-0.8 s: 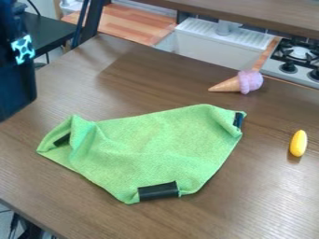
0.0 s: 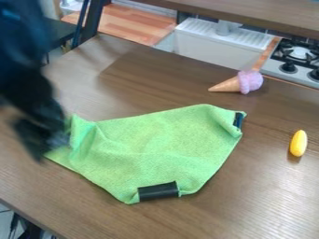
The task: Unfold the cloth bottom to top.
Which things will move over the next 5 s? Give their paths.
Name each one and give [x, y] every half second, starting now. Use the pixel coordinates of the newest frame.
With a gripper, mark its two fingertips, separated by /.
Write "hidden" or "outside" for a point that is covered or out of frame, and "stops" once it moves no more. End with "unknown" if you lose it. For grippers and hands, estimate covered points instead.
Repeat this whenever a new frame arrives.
green cloth with black tape: [146, 149] [146, 149] [146, 149] [146, 149] [146, 149] [146, 149] [145, 150] [145, 149] [143, 148] [142, 146] [141, 140]
black robot gripper: [24, 145]/[14, 125] [64, 166]/[55, 143] [104, 187]/[95, 162] [144, 208]/[136, 180] [170, 214]/[163, 187] [186, 213]/[181, 191] [174, 197]/[172, 189] [164, 179]/[162, 174] [156, 148]/[151, 144] [142, 119]/[137, 116] [131, 101]/[126, 98]

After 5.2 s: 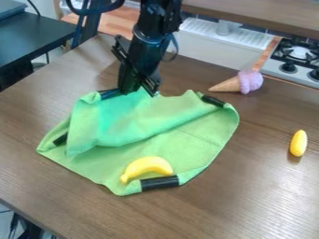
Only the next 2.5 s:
green cloth with black tape: [140, 137] [136, 129] [132, 125] [127, 121] stops
black robot gripper: [128, 93]/[123, 90] [119, 73]/[114, 70] [117, 63]/[112, 60] [114, 53]/[110, 50] [117, 52]/[112, 50] [125, 49]/[120, 47]

